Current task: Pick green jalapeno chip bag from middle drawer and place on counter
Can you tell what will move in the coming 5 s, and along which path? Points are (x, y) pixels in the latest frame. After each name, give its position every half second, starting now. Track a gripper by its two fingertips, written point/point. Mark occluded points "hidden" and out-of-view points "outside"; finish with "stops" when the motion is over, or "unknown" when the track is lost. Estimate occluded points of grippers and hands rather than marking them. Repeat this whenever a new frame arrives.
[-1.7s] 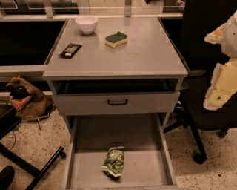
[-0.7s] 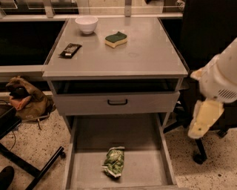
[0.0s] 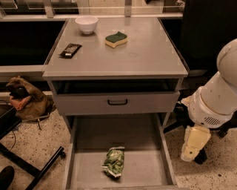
robot gripper with yellow fingers: (181, 101)/(186, 159) (170, 111)/(172, 164) (160, 117)/(163, 167) (150, 121)/(156, 171) (139, 126)/(147, 173) (128, 130)/(138, 176) (118, 136)/(130, 180) (117, 137)/(127, 181) (111, 142)/(120, 186) (103, 145)/(110, 186) (100, 145)/(107, 184)

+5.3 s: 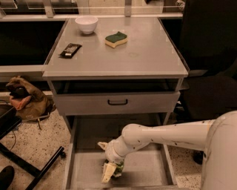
green jalapeno chip bag: (114, 162) (114, 162) (114, 162) (114, 163) (113, 164) (113, 165) (113, 166) (107, 155) (102, 145) (101, 136) (101, 124)
robot gripper with yellow fingers: (98, 143)/(104, 182) (103, 140)/(108, 178) (106, 141)/(110, 178) (107, 146)/(111, 179) (105, 153)/(107, 176) (103, 159)/(103, 173) (103, 163)/(103, 165) (101, 146)/(102, 149) (100, 130)/(101, 132) (99, 118)/(101, 121) (98, 105)/(100, 108)

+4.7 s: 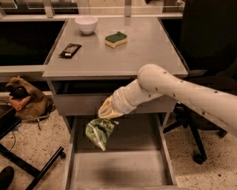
green jalapeno chip bag: (101, 132) (102, 119) (103, 106) (103, 91) (103, 72) (105, 58) (113, 52) (118, 49) stops
robot gripper with yellow fingers: (98, 115)/(100, 117) (98, 101)/(100, 103) (98, 87)/(101, 89) (98, 71)/(100, 73) (96, 50)/(99, 52) (99, 35)/(102, 38) (110, 32)/(112, 34) (117, 31)/(120, 33) (117, 31)/(120, 33) (117, 29)/(120, 35) (117, 23)/(119, 40)

